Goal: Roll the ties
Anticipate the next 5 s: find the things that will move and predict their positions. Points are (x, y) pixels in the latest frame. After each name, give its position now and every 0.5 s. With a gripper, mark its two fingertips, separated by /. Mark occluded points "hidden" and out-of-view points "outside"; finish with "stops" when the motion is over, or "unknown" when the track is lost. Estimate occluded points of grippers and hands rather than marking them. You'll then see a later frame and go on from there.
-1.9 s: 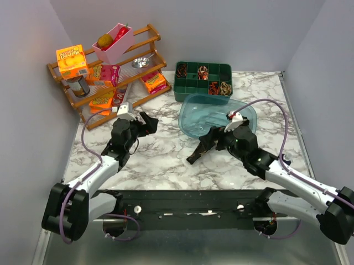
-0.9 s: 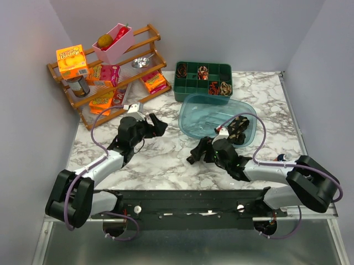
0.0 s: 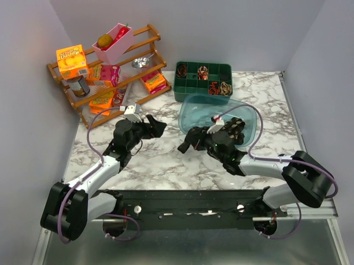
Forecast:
dark floral tie: (222, 132) (220, 128) (218, 125) (217, 124) (217, 124) (217, 124) (216, 124) (210, 121) (206, 120) (206, 121) (198, 116)
translucent blue plastic tub: (217, 119) (218, 119) (218, 119) (218, 119) (218, 119) (218, 119) (218, 119) (218, 119) (217, 119) (225, 120) (231, 120)
robot's left gripper: (152, 124)/(165, 124) (159, 125)/(168, 121) (164, 127)/(171, 122) (167, 129)/(173, 125) (170, 124)/(175, 120) (174, 124)/(178, 121) (175, 119)/(175, 119) (164, 100)/(164, 100) (163, 90)/(163, 90) (163, 93)/(163, 93) (162, 87)/(162, 87)
robot's right gripper: (187, 136)/(187, 136) (182, 124)/(182, 124) (180, 119)/(180, 119) (182, 112)/(182, 112) (182, 115)/(182, 115) (182, 115)/(182, 115) (179, 116)/(185, 117) (183, 129)/(197, 126) (184, 138)/(199, 135) (194, 137)/(211, 134) (205, 138)/(222, 135)

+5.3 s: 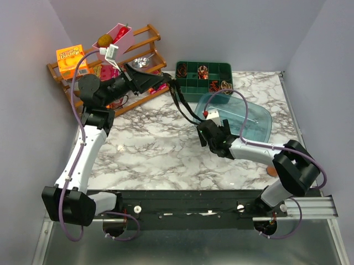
dark floral tie: (191, 112) (185, 107) (178, 105) (173, 98) (169, 104) (168, 111) (170, 114) (172, 117) (172, 133) (175, 137) (173, 137)
translucent blue plastic tub: (233, 119) (235, 119) (235, 120) (235, 120) (235, 121) (235, 121) (240, 122) (246, 122) (250, 121) stops
robot's left gripper: (161, 75)/(161, 75) (149, 66)/(149, 66) (144, 61)/(144, 61) (137, 52)/(137, 52) (130, 54)/(130, 54) (130, 63)/(130, 63) (131, 66)/(131, 66) (129, 66)/(129, 66) (132, 79)/(132, 79) (130, 100)/(130, 100) (122, 99)/(122, 99)
robot's right gripper: (207, 136)/(224, 132) (211, 129)/(229, 126) (210, 135)/(228, 131) (205, 132)/(223, 127) (197, 116)/(213, 113) (186, 104)/(188, 104) (188, 115)/(188, 115) (198, 124)/(198, 124) (203, 125)/(203, 125) (203, 124)/(203, 124) (205, 122)/(205, 122)

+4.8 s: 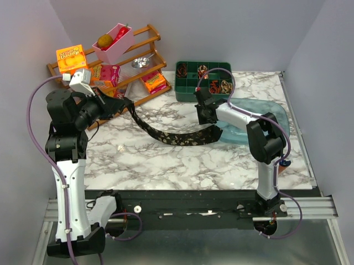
dark floral tie: (172, 137) (174, 135) (176, 136) (175, 136) (177, 140) (183, 145) (185, 146) (185, 146) (185, 146) (186, 147) (195, 151)
translucent blue plastic tub: (251, 121) (257, 121) (257, 121) (257, 121) (257, 121) (256, 122) (258, 120) (261, 118) stops
robot's left gripper: (122, 100)/(122, 100) (123, 95)/(123, 95) (123, 102)/(123, 102) (116, 104)/(116, 104) (128, 99)/(128, 99) (136, 107)/(136, 107) (137, 111)/(137, 111) (139, 111)/(139, 111) stops
robot's right gripper: (203, 122)/(203, 122) (209, 122)/(209, 122) (208, 118)/(208, 118) (204, 126)/(204, 126) (207, 139)/(207, 139) (213, 143)/(213, 143) (220, 139)/(220, 139) (217, 135)/(217, 135) (194, 143)/(194, 143) (192, 148)/(192, 148) (205, 153)/(205, 153)

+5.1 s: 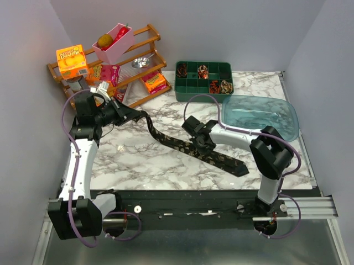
dark floral tie: (196, 151) (197, 152) (197, 152) (196, 152) (196, 152) (196, 152) (197, 155) (198, 160) stops
robot's left gripper: (140, 112)/(140, 112) (133, 121)/(133, 121) (131, 127)/(131, 127) (128, 129)/(128, 129) (128, 129)/(128, 129) (127, 129)/(127, 129) (126, 130)/(126, 130) (122, 135)/(125, 132) (109, 136)/(120, 128) (109, 132)/(120, 123) (113, 132)/(123, 123)
robot's right gripper: (207, 154)/(207, 154) (202, 148)/(202, 148) (183, 150)/(183, 150) (185, 155)/(185, 155) (175, 140)/(175, 140) (168, 136)/(168, 136) (171, 145)/(171, 145) (175, 149)/(175, 149) (178, 151)/(178, 151) (166, 139)/(166, 139) (153, 153)/(160, 144)

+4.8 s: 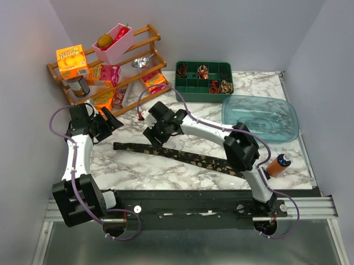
dark floral tie: (197, 160) (197, 160) (197, 161) (197, 163) (197, 163) (197, 163) (197, 163) (198, 163) (202, 163) (206, 163) (207, 163)
robot's left gripper: (112, 132)/(122, 124) (118, 128)/(127, 119) (123, 116)/(133, 107) (128, 121)/(138, 112) (124, 141)/(133, 133) (110, 144)/(120, 135) (109, 152)/(116, 143) (113, 147)/(120, 140) (119, 144)/(124, 138) (122, 142)/(127, 137) (122, 140)/(127, 135)
robot's right gripper: (153, 148)/(159, 140) (158, 157)/(164, 147) (162, 161)/(168, 151) (163, 162)/(169, 153) (165, 161)/(172, 152) (162, 157)/(170, 148) (151, 153)/(158, 146) (150, 156)/(157, 149) (158, 163)/(165, 156) (162, 162)/(170, 154) (179, 166)/(188, 159)

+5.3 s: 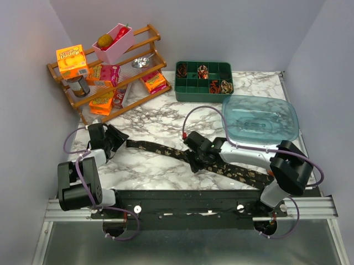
dark floral tie: (207, 163) (207, 163) (208, 161) (211, 155) (212, 155) (211, 147) (210, 144) stops
robot's left gripper: (122, 141)/(128, 135) (126, 138)/(132, 132) (138, 130)/(146, 126) (146, 135)/(154, 132) (146, 133)/(154, 130) (146, 134)/(154, 131) (140, 139)/(149, 135) (139, 139)/(149, 134) (142, 131)/(153, 127) (142, 130)/(153, 126) (139, 130)/(151, 125)
robot's right gripper: (193, 170)/(200, 166) (211, 172)/(211, 172) (208, 166)/(208, 166) (201, 156)/(201, 156) (211, 159)/(211, 159) (221, 152)/(221, 152) (222, 151)/(222, 151) (226, 151)/(226, 151) (212, 139)/(212, 139) (200, 139)/(200, 139) (206, 144)/(206, 144)

